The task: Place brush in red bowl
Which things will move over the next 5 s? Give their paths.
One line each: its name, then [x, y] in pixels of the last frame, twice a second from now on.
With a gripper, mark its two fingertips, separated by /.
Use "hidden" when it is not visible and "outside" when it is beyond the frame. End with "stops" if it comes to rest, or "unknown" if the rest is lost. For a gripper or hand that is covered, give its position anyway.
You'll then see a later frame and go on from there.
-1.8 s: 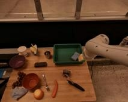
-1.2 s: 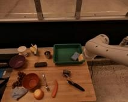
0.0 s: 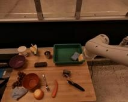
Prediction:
robot's right gripper: [77, 60]/[88, 57] [75, 60]/[85, 56] [62, 63]/[71, 58] [63, 63]/[72, 58] [63, 73]/[73, 69] [61, 81]/[71, 78] [62, 80]/[71, 77] [66, 80]/[74, 77] [68, 79]/[70, 78] [68, 80]/[69, 79] [68, 80]/[69, 79]

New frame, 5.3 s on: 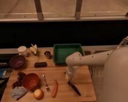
black-handled dish brush: [72, 82] [72, 83] [72, 82] [72, 82] [71, 82] [71, 79] [70, 70] [61, 63] [57, 63] [53, 63] [48, 66]
robot's right gripper: [67, 80]/[69, 79] [64, 81]/[72, 78] [62, 81]/[71, 78] [62, 80]/[70, 78] [66, 79]/[67, 79] [66, 77]/[67, 77] [65, 67]/[66, 67] [55, 60]/[56, 59] [54, 59]/[55, 59] [52, 60]/[53, 59] [41, 67]/[41, 67]

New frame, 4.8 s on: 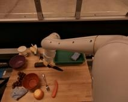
black-handled dish brush: [51, 64] [43, 69] [38, 72] [36, 73] [33, 74] [30, 76] [29, 78] [29, 80] [29, 82] [28, 88] [28, 94]
round orange fruit: [39, 94] [39, 94] [39, 94] [39, 94] [39, 94] [39, 94] [39, 94] [39, 94] [39, 94] [39, 94] [41, 96]
robot's right gripper: [45, 64]/[46, 64] [34, 72]/[35, 72] [34, 73]/[35, 72] [28, 75]/[29, 74] [28, 75]/[28, 75] [23, 79]/[24, 78] [21, 83]/[24, 79] [20, 89]/[27, 77] [21, 88]/[28, 77] [22, 87]/[29, 76] [22, 87]/[29, 76]

